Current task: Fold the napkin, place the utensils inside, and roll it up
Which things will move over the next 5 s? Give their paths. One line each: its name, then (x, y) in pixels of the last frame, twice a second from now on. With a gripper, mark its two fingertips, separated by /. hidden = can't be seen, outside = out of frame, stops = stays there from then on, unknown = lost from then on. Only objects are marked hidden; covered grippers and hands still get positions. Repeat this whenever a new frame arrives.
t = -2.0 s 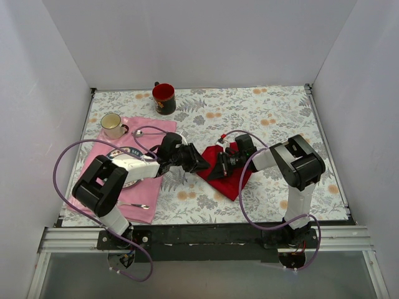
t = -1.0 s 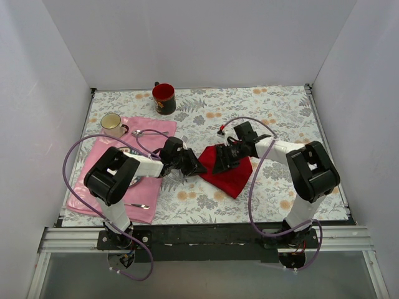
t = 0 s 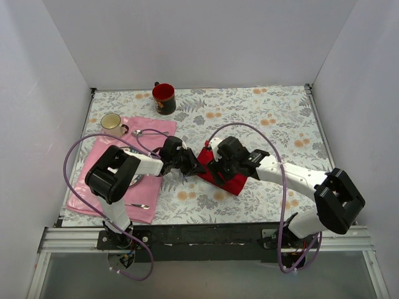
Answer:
red cloth napkin: (224, 168) (223, 165) (222, 163) (217, 168) (214, 171) (215, 173) (216, 171) stops
robot's left gripper: (205, 171)/(205, 171) (205, 171)/(205, 171) (204, 170)/(204, 170) (196, 153)/(203, 149) (183, 156)/(194, 149) (189, 173)/(197, 166) (195, 169)/(196, 168) (198, 170)/(199, 169) (198, 172)/(199, 171) (193, 171)/(202, 167) (189, 154)/(200, 148)
robot's right gripper: (214, 181)/(225, 171) (211, 187)/(218, 174) (212, 179)/(213, 177) (204, 178)/(204, 178) (202, 181)/(202, 181) (202, 180)/(202, 180) (202, 176)/(204, 176) (196, 181)/(208, 169) (201, 185)/(209, 176) (205, 180)/(207, 179) (207, 180)/(208, 180)

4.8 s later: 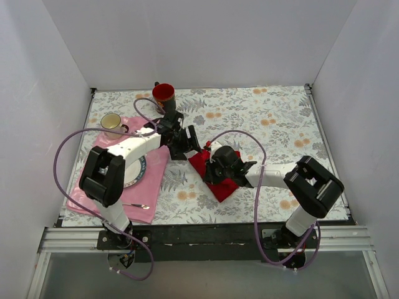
robot's left gripper: (188, 159)/(201, 152) (200, 163)/(203, 161) (205, 167)/(207, 166) (205, 171)/(206, 170) (205, 172)/(206, 170) (205, 171)/(206, 170) (201, 161)/(206, 158) (190, 157)/(202, 151) (201, 171)/(207, 167) stops
robot's right gripper: (205, 179)/(206, 178) (208, 186)/(209, 186) (208, 186)/(208, 186) (206, 181)/(210, 181) (208, 185)/(221, 175) (206, 185)/(214, 176) (207, 179)/(209, 177) (208, 178)/(209, 178) (209, 180)/(210, 180) (204, 178)/(213, 173) (202, 187)/(217, 173)

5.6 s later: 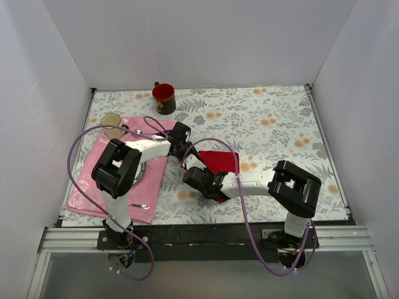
red cloth napkin: (220, 172) (219, 170) (218, 169) (218, 168) (218, 168) (218, 167) (218, 167) (217, 167) (214, 166) (212, 173) (213, 174)
robot's left gripper: (200, 169)/(204, 166) (190, 164)/(204, 155) (190, 158)/(205, 150) (199, 162)/(208, 157) (203, 159)/(211, 154) (198, 159)/(206, 155) (199, 158)/(207, 154) (198, 160)/(207, 155) (189, 158)/(203, 152) (189, 166)/(203, 158) (196, 168)/(206, 161)
robot's right gripper: (210, 179)/(211, 177) (212, 174)/(212, 174) (210, 174)/(211, 174) (210, 176)/(210, 176) (211, 176)/(211, 176) (209, 166)/(216, 165) (205, 178)/(218, 164) (209, 179)/(217, 170) (208, 174)/(210, 173) (208, 181)/(209, 181) (208, 181)/(209, 181)

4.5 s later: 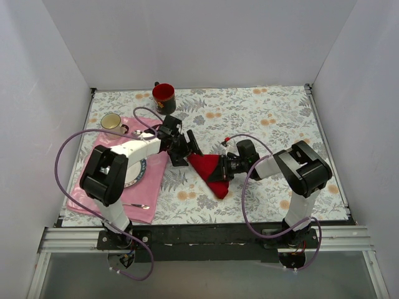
robot's left gripper: (190, 164)/(203, 156) (196, 169)/(207, 161) (195, 166)/(201, 162) (196, 165)/(200, 163) (196, 165)/(200, 163) (189, 166)/(204, 157) (189, 165)/(205, 158) (193, 169)/(203, 164) stops
robot's right gripper: (208, 181)/(209, 181) (208, 181)/(209, 181) (199, 180)/(209, 176) (201, 182)/(214, 169) (198, 179)/(206, 171) (202, 173)/(203, 172) (203, 177)/(203, 178) (203, 179)/(204, 179) (203, 176)/(211, 173) (212, 185)/(219, 181) (200, 179)/(214, 169)

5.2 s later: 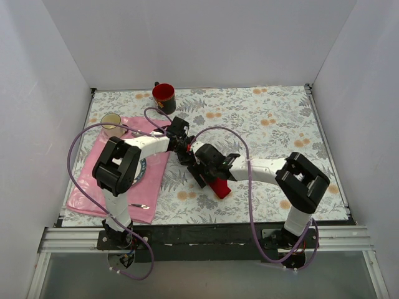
robot's left gripper: (196, 165)/(202, 162) (194, 164)/(206, 159) (185, 158)/(200, 153) (202, 163)/(210, 158) (203, 165)/(210, 161) (203, 163)/(210, 160) (204, 164)/(211, 159) (202, 161)/(212, 156) (203, 149)/(213, 143) (208, 156)/(217, 149) (207, 160)/(216, 154)
robot's right gripper: (199, 181)/(212, 171) (203, 174)/(207, 172) (206, 176)/(208, 176) (207, 176)/(208, 177) (207, 175)/(211, 176) (207, 177)/(219, 171) (204, 185)/(218, 173) (211, 176)/(214, 175) (212, 176)/(214, 175) (213, 179)/(214, 180) (214, 179)/(216, 180)

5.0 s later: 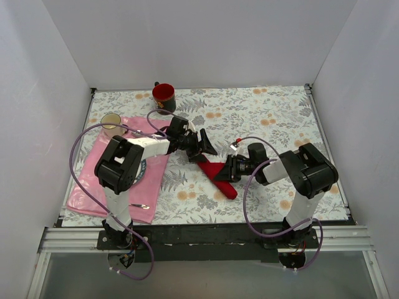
robot's left gripper: (207, 160)/(216, 154) (207, 160)/(216, 155) (208, 160)/(216, 155) (206, 159)/(216, 153) (202, 137)/(211, 130) (204, 155)/(213, 148) (207, 158)/(215, 152) (206, 158)/(215, 152) (206, 156)/(215, 150) (205, 155)/(214, 148) (202, 143)/(211, 135)
robot's right gripper: (214, 179)/(216, 180) (214, 174)/(226, 171) (210, 184)/(223, 170) (218, 177)/(221, 173) (211, 173)/(213, 171) (208, 174)/(210, 175) (209, 176)/(212, 178) (214, 180)/(223, 177) (217, 184)/(230, 176) (210, 180)/(221, 167) (207, 177)/(215, 167)

